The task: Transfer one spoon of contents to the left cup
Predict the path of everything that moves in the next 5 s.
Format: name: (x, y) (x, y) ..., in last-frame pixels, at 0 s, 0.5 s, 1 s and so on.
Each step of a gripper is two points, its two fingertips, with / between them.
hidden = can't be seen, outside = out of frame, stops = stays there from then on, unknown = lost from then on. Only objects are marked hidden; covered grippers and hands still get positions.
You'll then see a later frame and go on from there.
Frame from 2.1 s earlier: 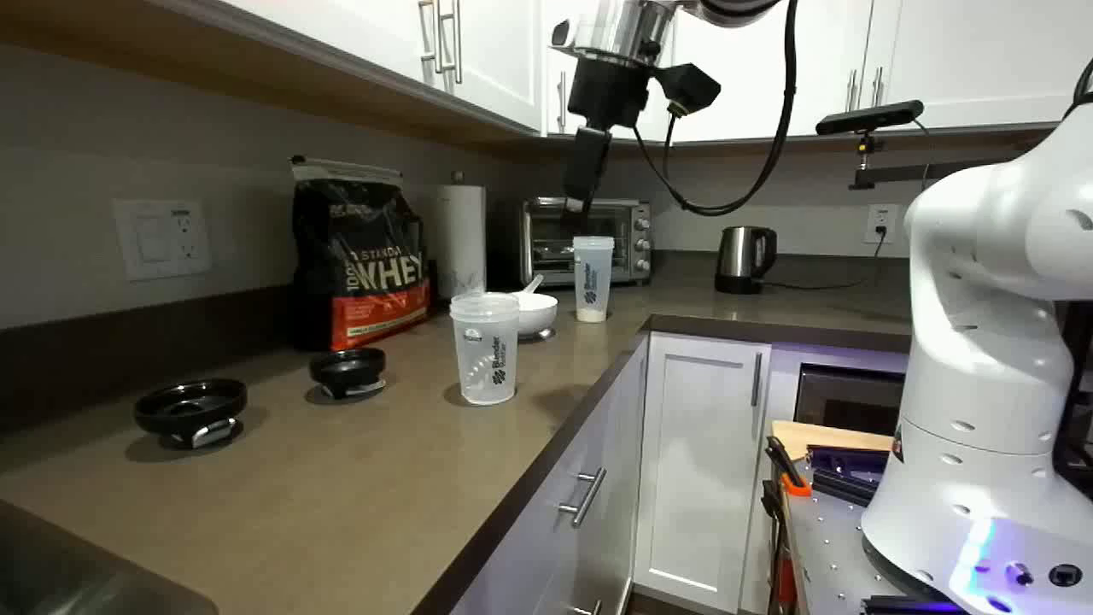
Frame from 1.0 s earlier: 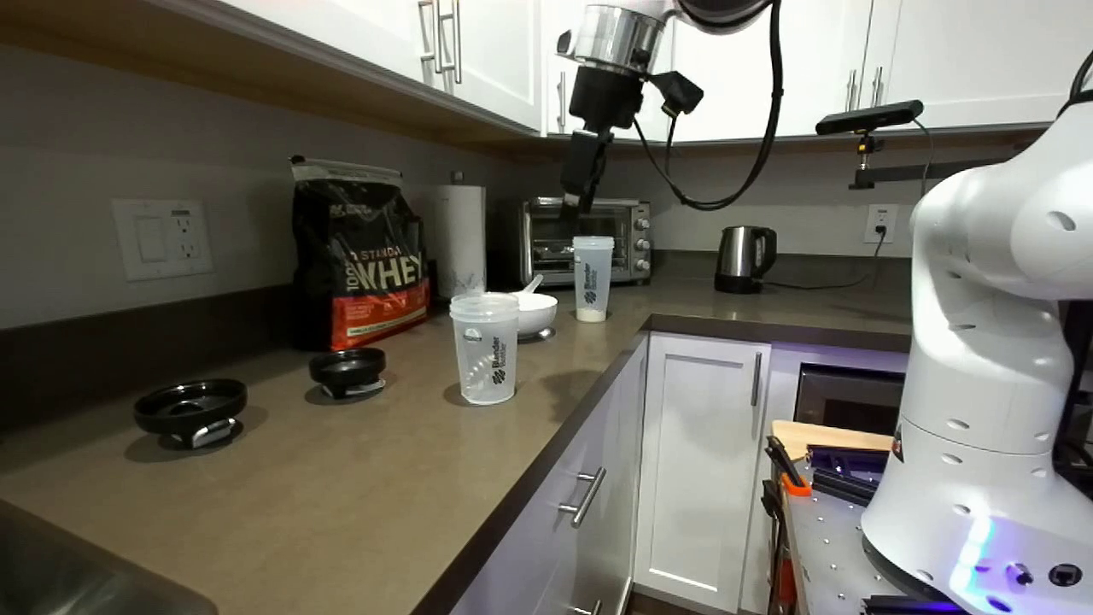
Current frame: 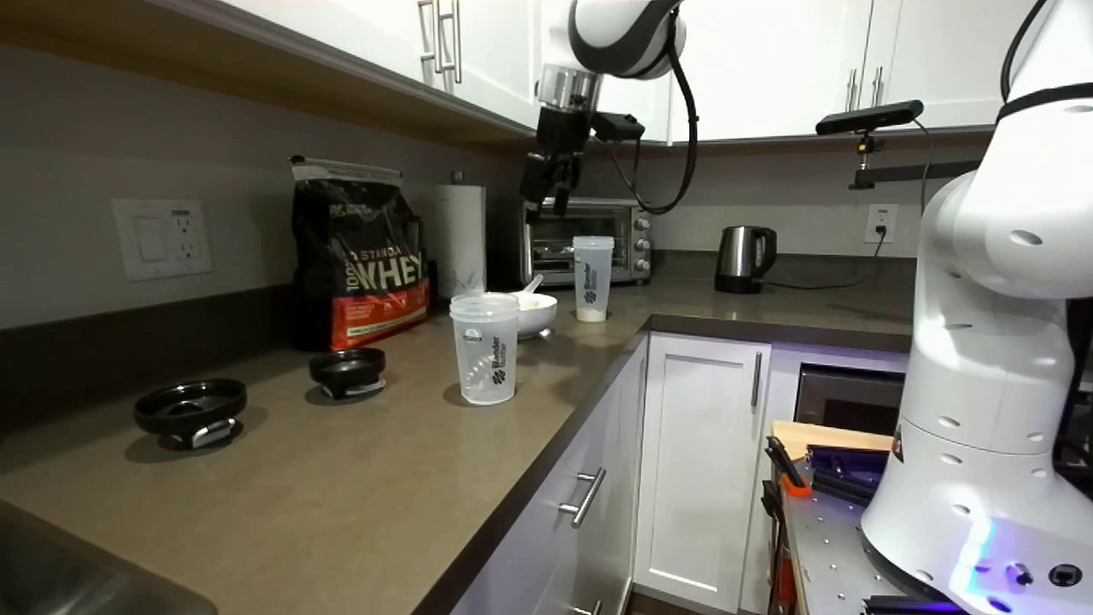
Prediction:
gripper: (558, 217)/(532, 226) (558, 229)/(532, 237) (554, 239)/(529, 246) (555, 256)/(533, 264) (554, 262)/(531, 269) (546, 266)/(521, 271) (544, 276)/(526, 280) (541, 278)/(531, 280) stops

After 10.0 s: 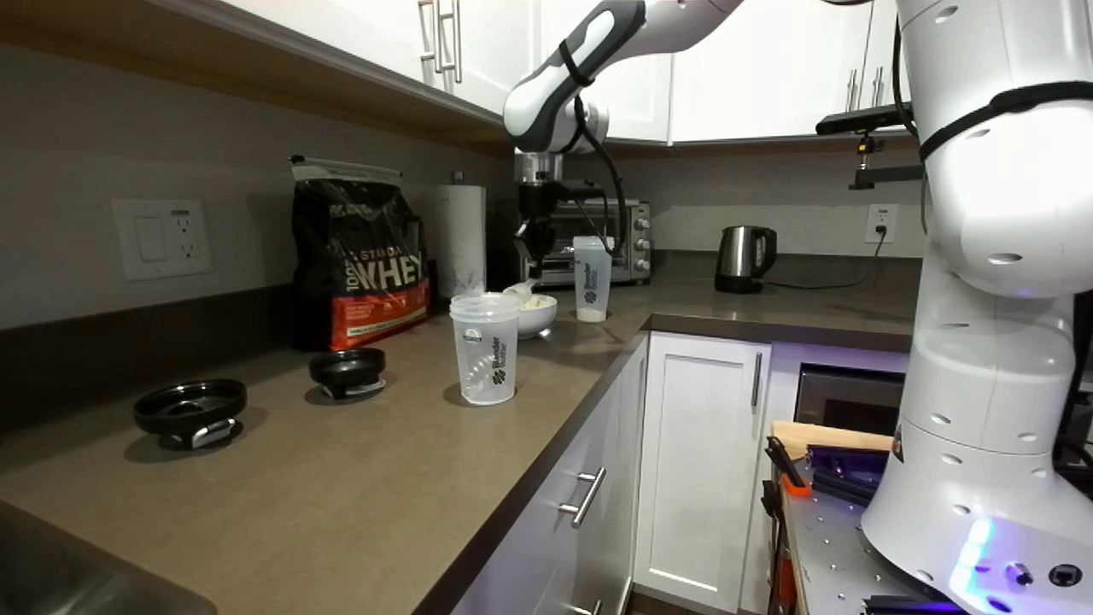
translucent plastic scoop: (519, 290) (519, 290) (516, 289) (513, 278) (511, 268) (514, 274) (517, 279) (519, 284) (519, 286) (523, 294) (526, 298)
gripper: (536, 279)/(535, 279) (536, 279)/(535, 279) (531, 277)/(530, 277) (530, 264)/(530, 265) (529, 254)/(528, 255) (531, 260)/(531, 261) (534, 268)/(533, 269) (535, 274)/(534, 274) (533, 276)/(532, 277) (536, 290)/(536, 291) (539, 297)/(539, 297)

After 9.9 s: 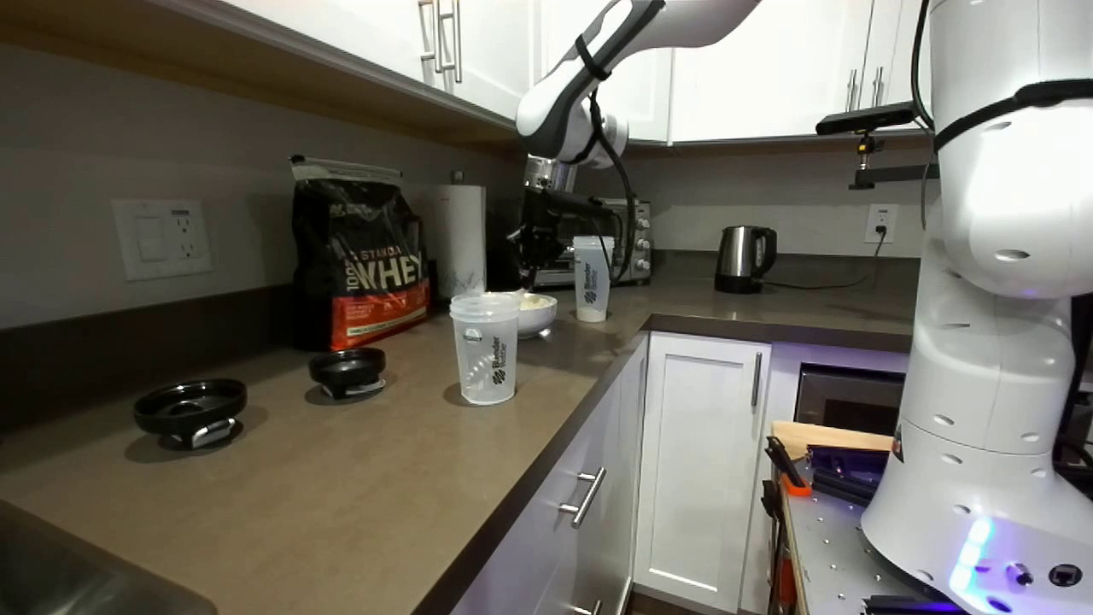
translucent plastic scoop: (512, 299) (515, 298) (517, 294) (514, 287) (513, 278) (516, 262) (523, 252) (523, 238) (518, 229) (510, 223) (510, 222)
gripper: (527, 290)/(526, 289) (530, 289)/(529, 289) (533, 285)/(532, 285) (529, 277)/(528, 276) (529, 266)/(528, 266) (535, 248)/(534, 248) (546, 238)/(545, 237) (549, 223)/(548, 222) (545, 205)/(544, 205) stops

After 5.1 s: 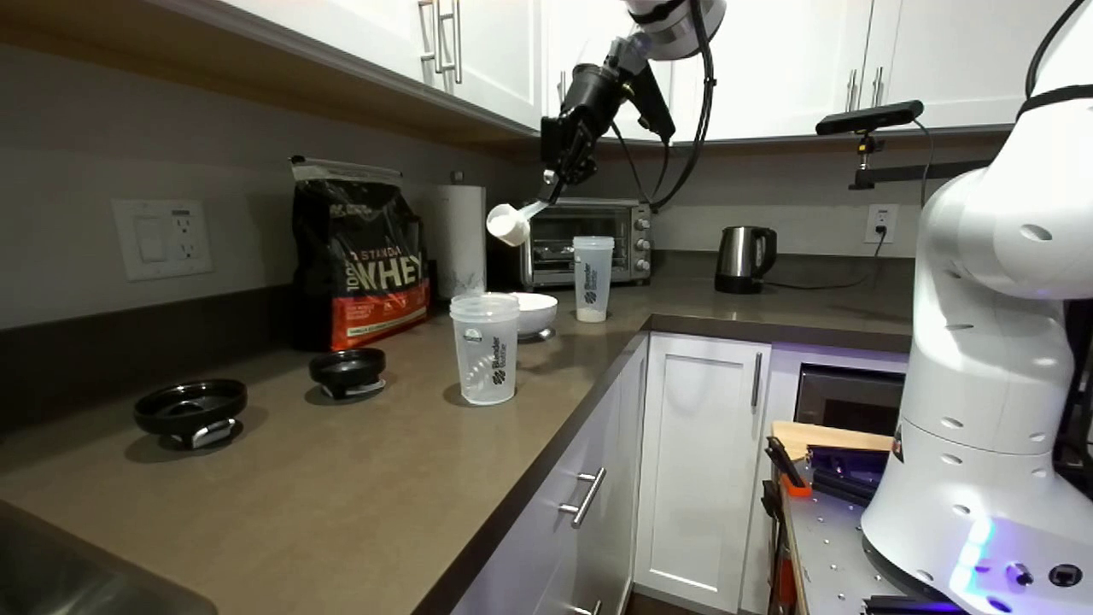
translucent plastic scoop: (511, 222) (512, 238) (509, 246) (506, 253) (502, 260) (500, 267) (497, 270) (487, 265) stops
gripper: (546, 205)/(545, 204) (549, 218)/(548, 217) (553, 230)/(553, 229) (545, 232)/(544, 232) (537, 239)/(537, 238) (536, 246)/(535, 246) (532, 248)/(531, 248) (522, 245)/(522, 245) stops

